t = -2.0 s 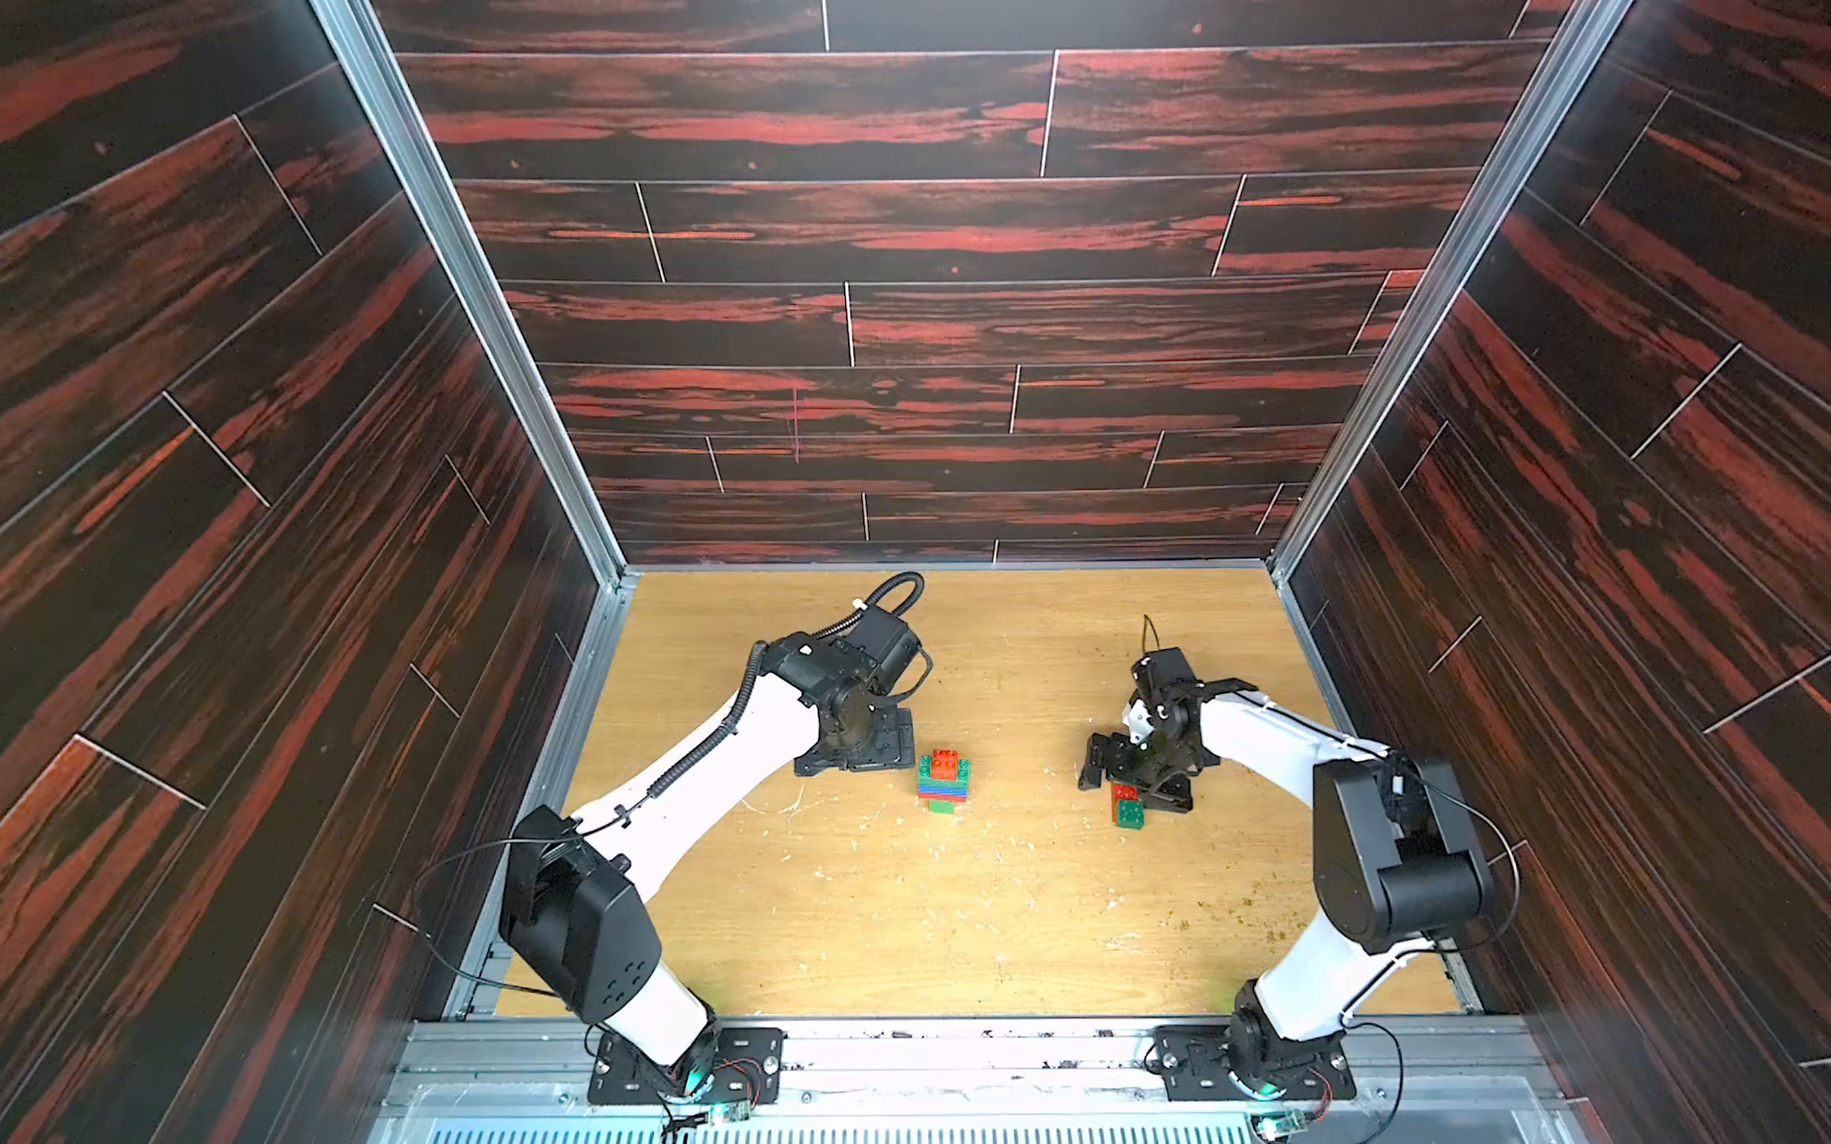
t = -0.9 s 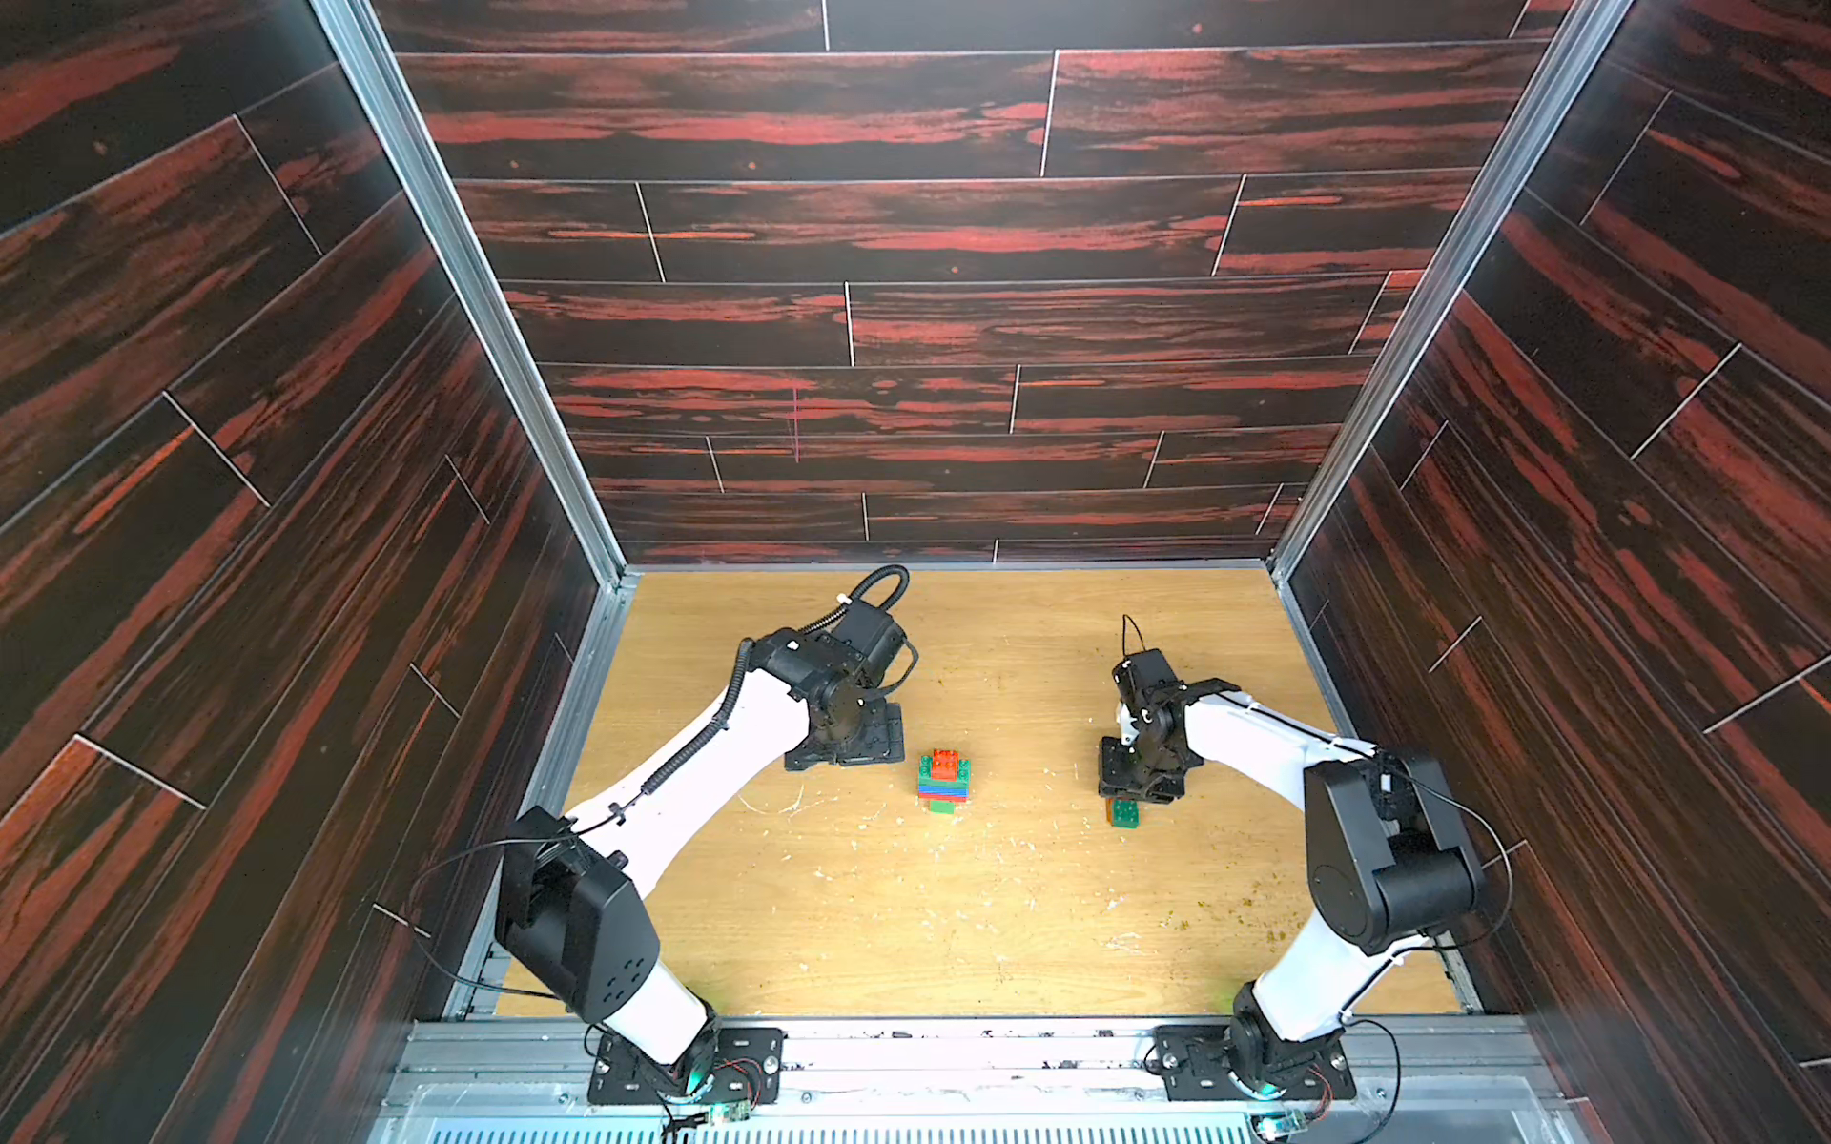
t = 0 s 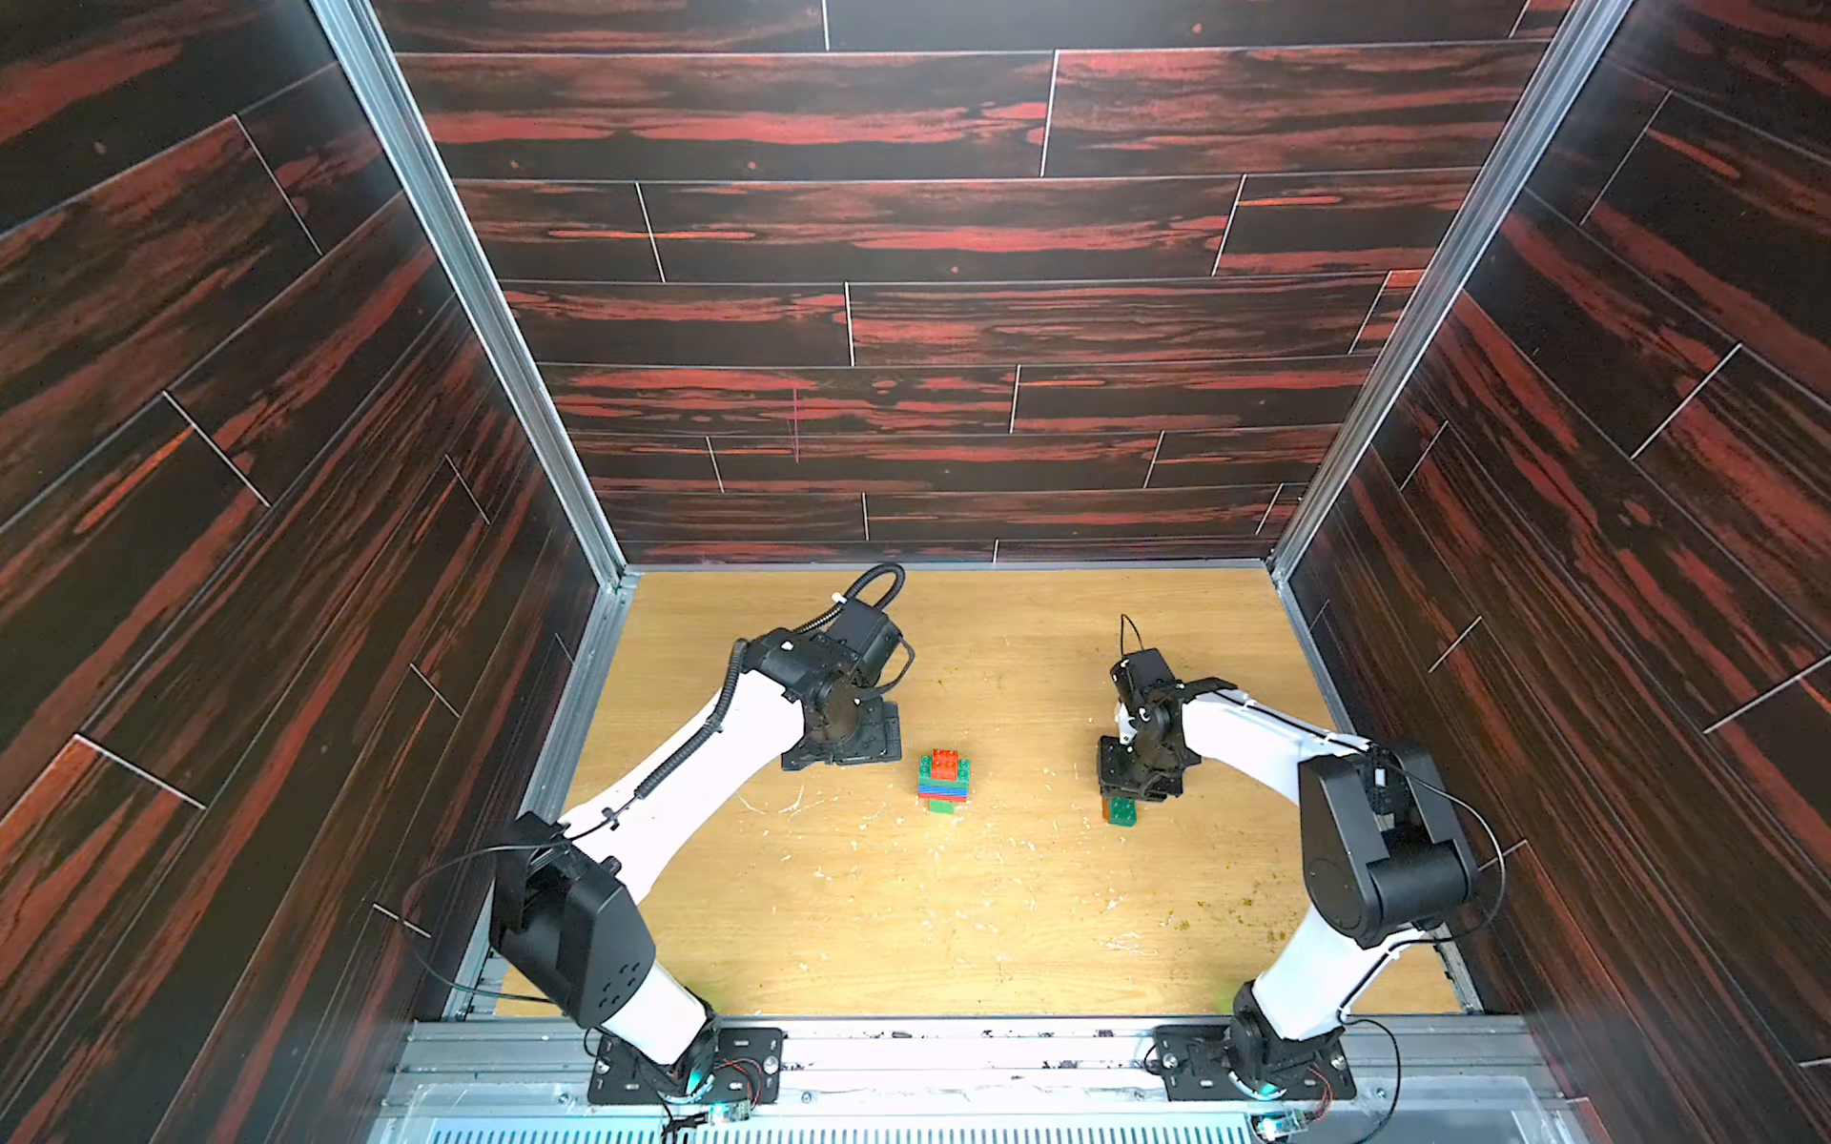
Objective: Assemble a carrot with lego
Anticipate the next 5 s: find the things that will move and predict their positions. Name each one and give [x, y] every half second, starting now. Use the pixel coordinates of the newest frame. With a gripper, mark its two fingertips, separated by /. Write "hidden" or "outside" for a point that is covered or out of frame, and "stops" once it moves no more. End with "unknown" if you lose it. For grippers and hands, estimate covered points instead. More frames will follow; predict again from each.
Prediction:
red, lime and green lego piece: [1121, 789] [1121, 778] [1059, 739] [998, 724] [954, 722] [937, 740] stops
robot's left gripper: [816, 755]/[884, 748] [807, 756]/[877, 749] [768, 765]/[836, 751] [725, 796]/[793, 773] [719, 814]/[784, 788] stops
robot's right gripper: [1103, 790]/[1125, 794] [1101, 778]/[1123, 780] [1039, 733]/[1060, 725] [980, 732]/[993, 714] [938, 736]/[944, 714] [932, 753]/[934, 731] [936, 756]/[938, 734] stops

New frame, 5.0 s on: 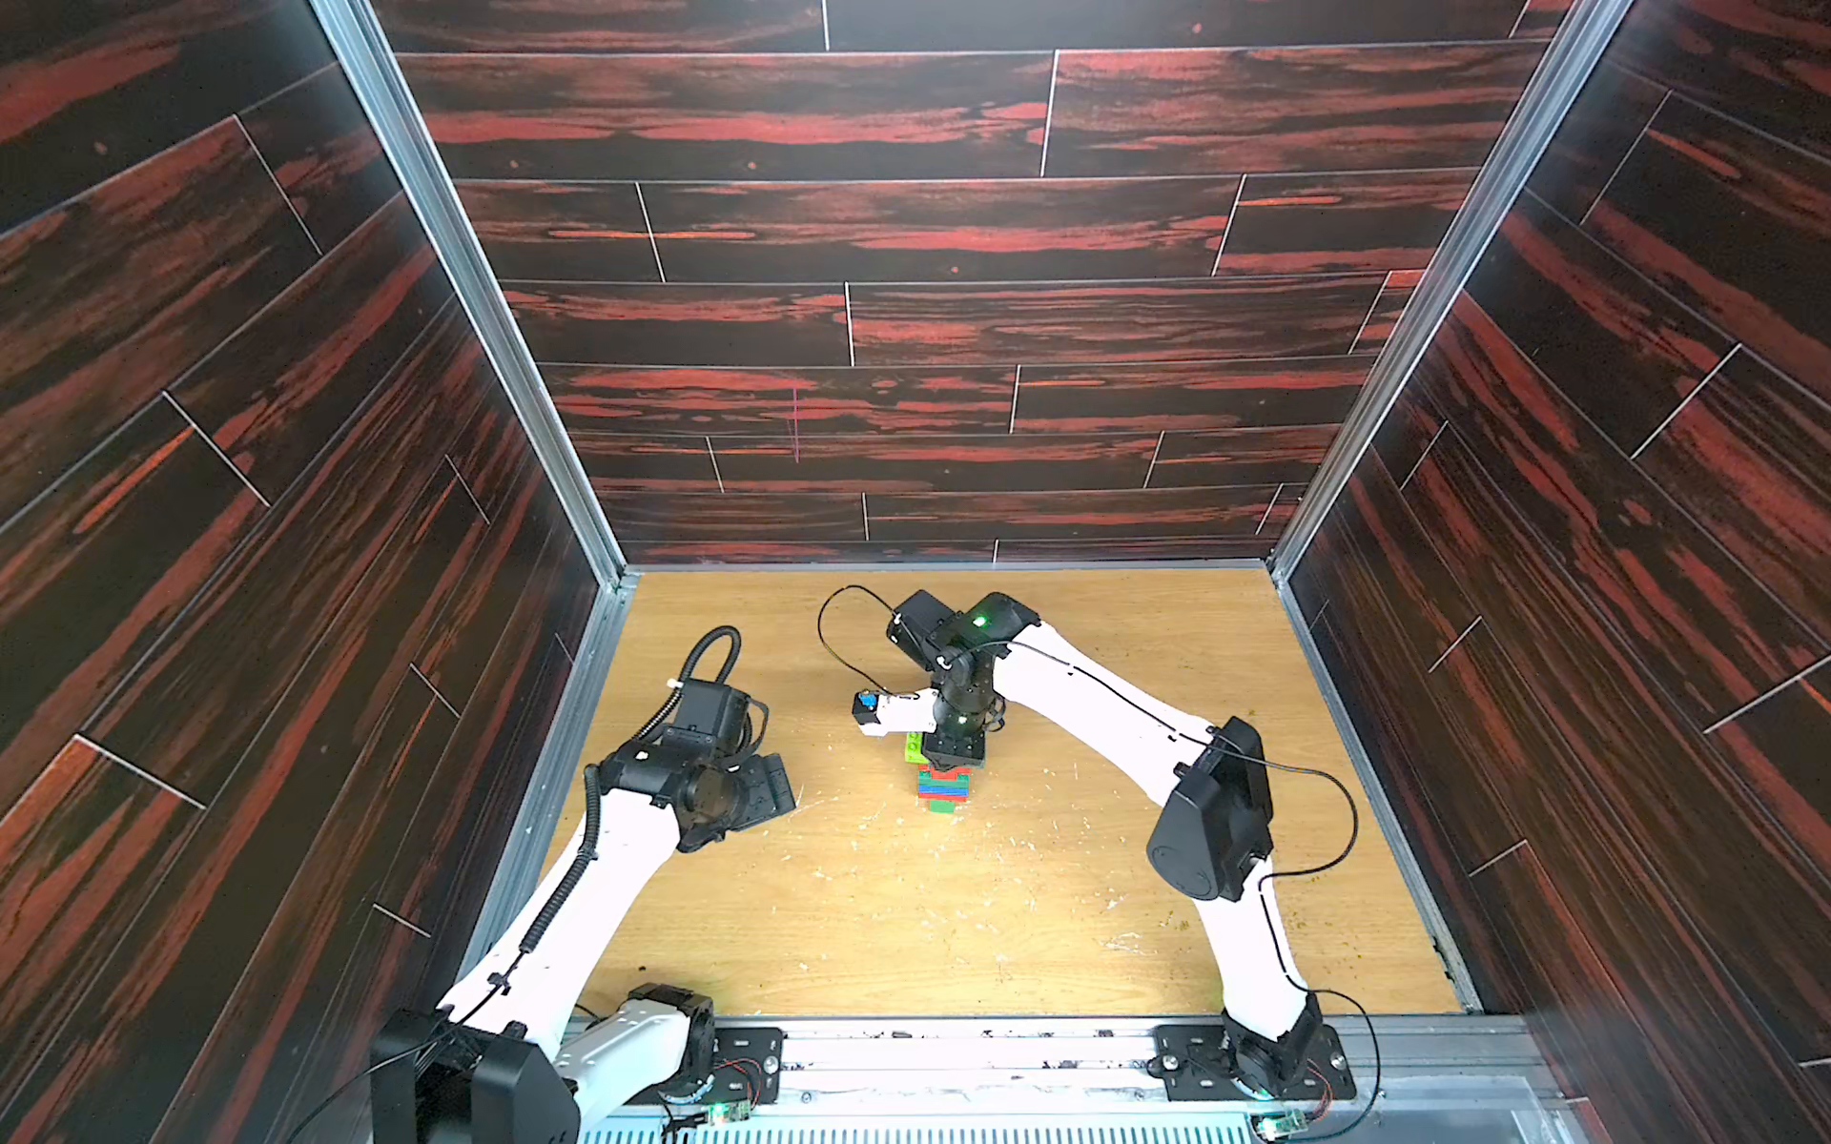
robot's right gripper: [941, 768]/[943, 747] [940, 768]/[943, 747] [941, 767]/[943, 746] [940, 775]/[944, 745] [939, 780]/[944, 739] [948, 749]/[960, 695] [994, 759]/[1019, 710] [976, 799]/[995, 749] [946, 794]/[962, 743] [938, 790]/[950, 750] [937, 788]/[947, 756]

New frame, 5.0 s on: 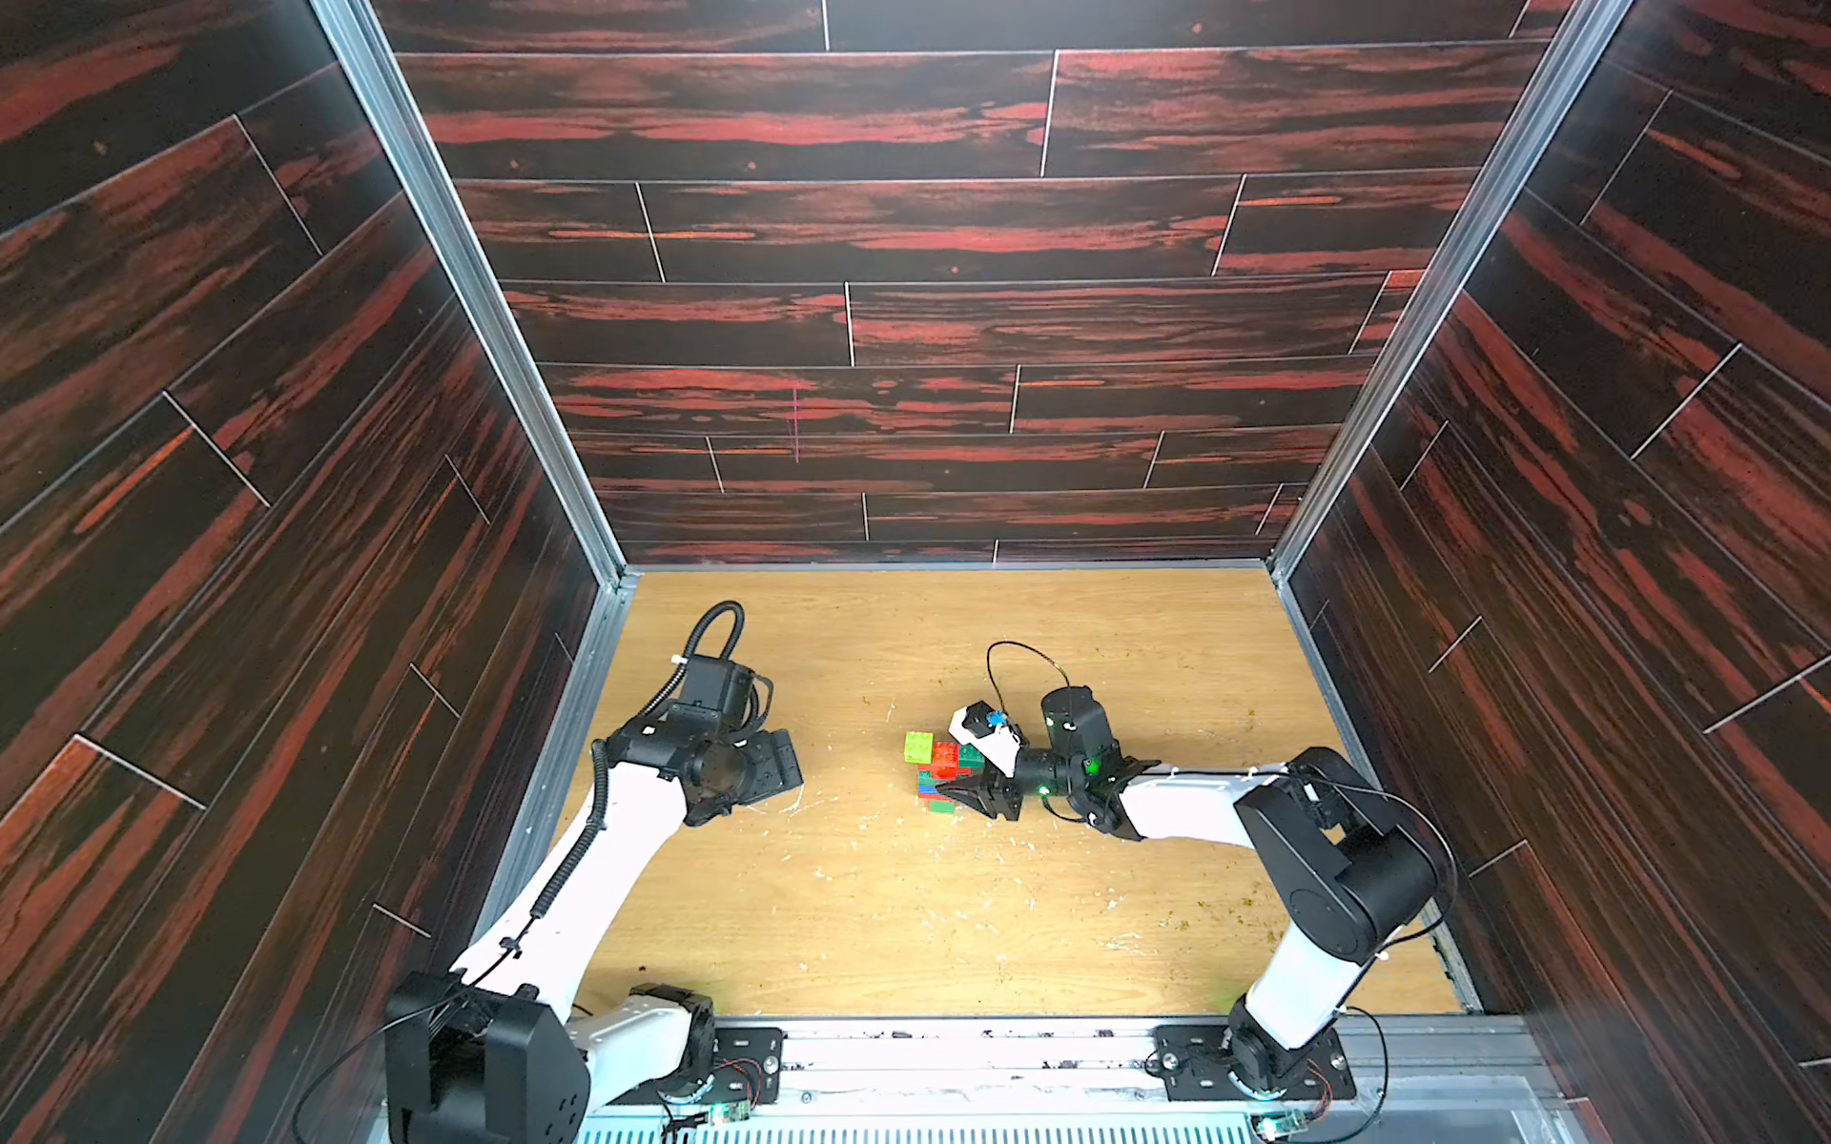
red, lime and green lego piece: [944, 755] [944, 749] [944, 749] [949, 753] [956, 764] [956, 781] [959, 807] stops
multicoloured lego stack: [944, 781] [941, 781] [941, 782] [945, 795] [952, 821] [956, 844] [961, 871] stops
robot's right gripper: [937, 788]/[947, 756] [935, 780]/[943, 756] [936, 777]/[943, 757] [942, 783]/[947, 765] [950, 806]/[954, 795] [953, 821]/[955, 815] [957, 846]/[960, 845] [958, 859]/[963, 862] stops

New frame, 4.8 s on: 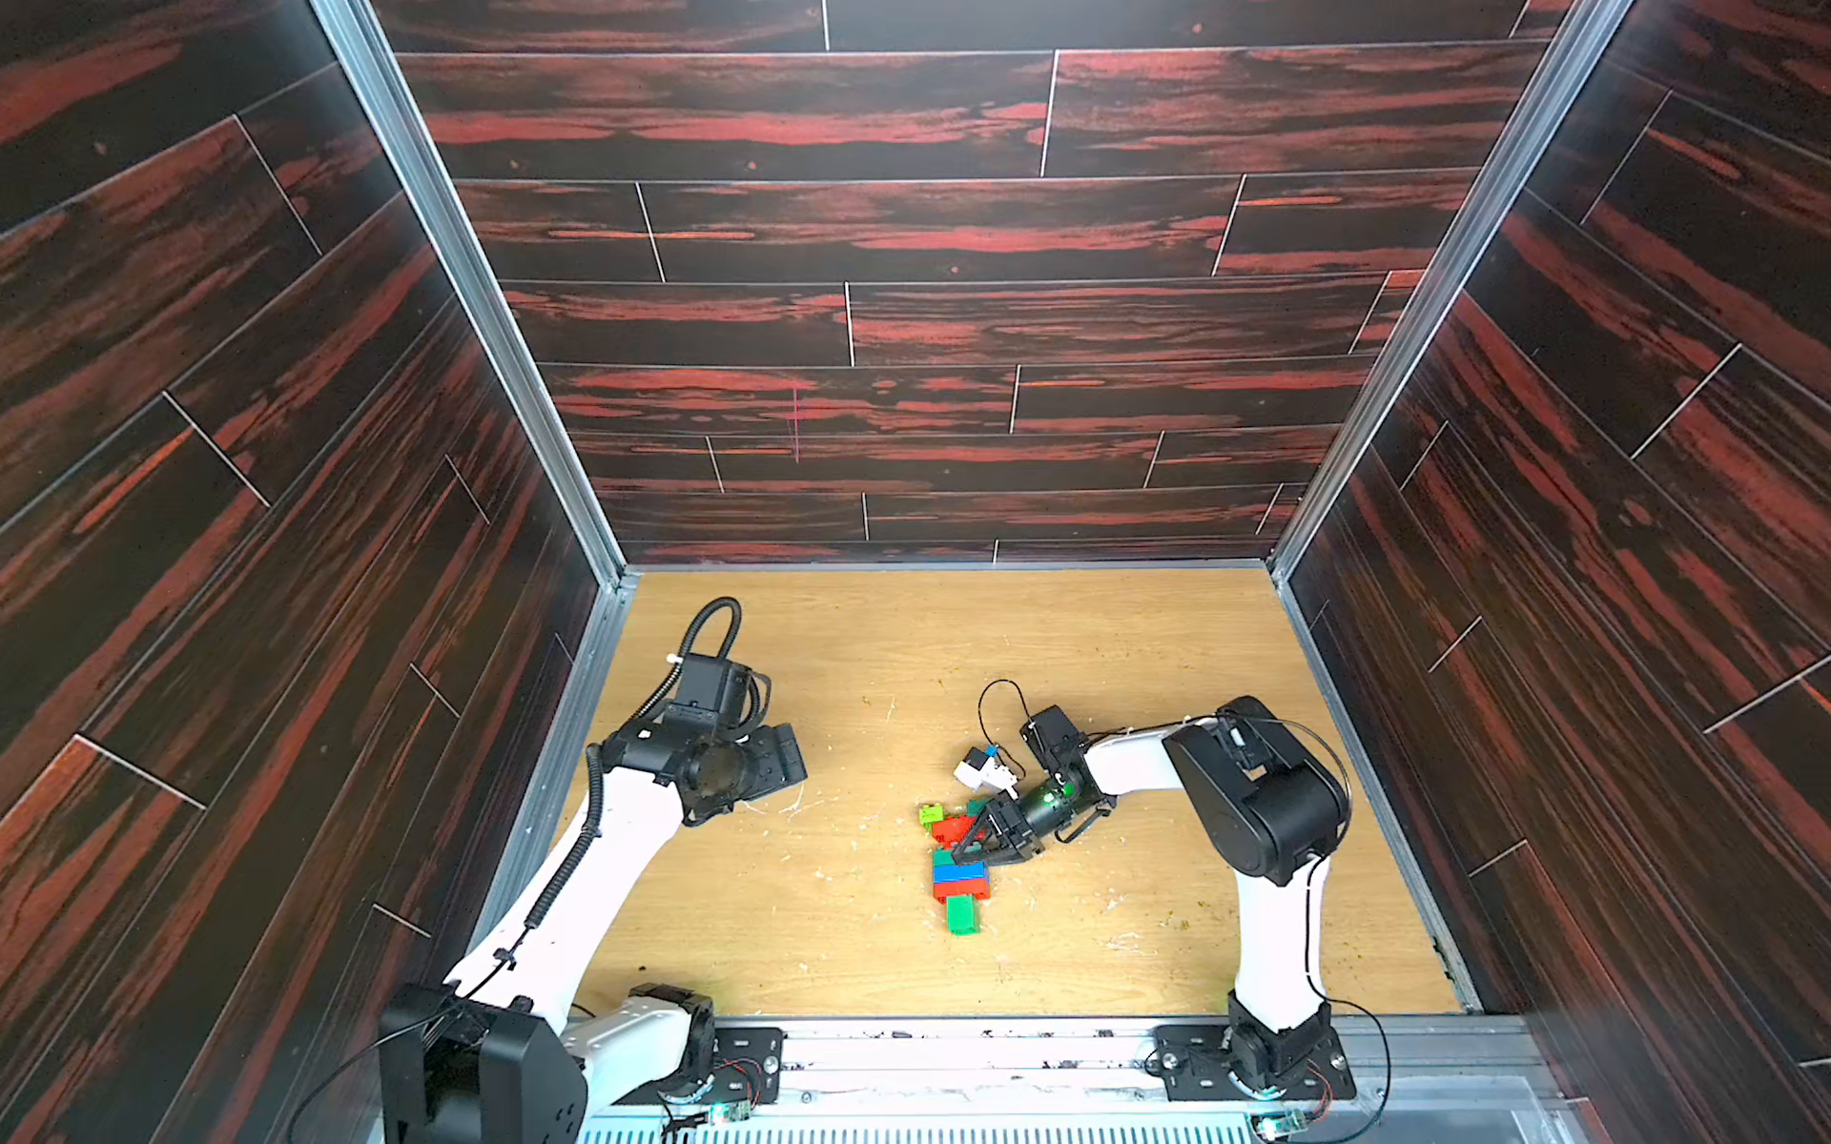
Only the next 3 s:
robot's left gripper: [735, 788]/[799, 762] [733, 787]/[797, 761] [726, 790]/[791, 765] [666, 799]/[743, 774] [641, 770]/[716, 749] [646, 743]/[717, 721] [650, 736]/[720, 714]
robot's right gripper: [955, 857]/[963, 864] [963, 852]/[977, 861] [976, 844]/[1001, 850] [1038, 780]/[1075, 778] [1137, 739]/[1187, 737] [1158, 712]/[1213, 706] [1160, 720]/[1223, 712]

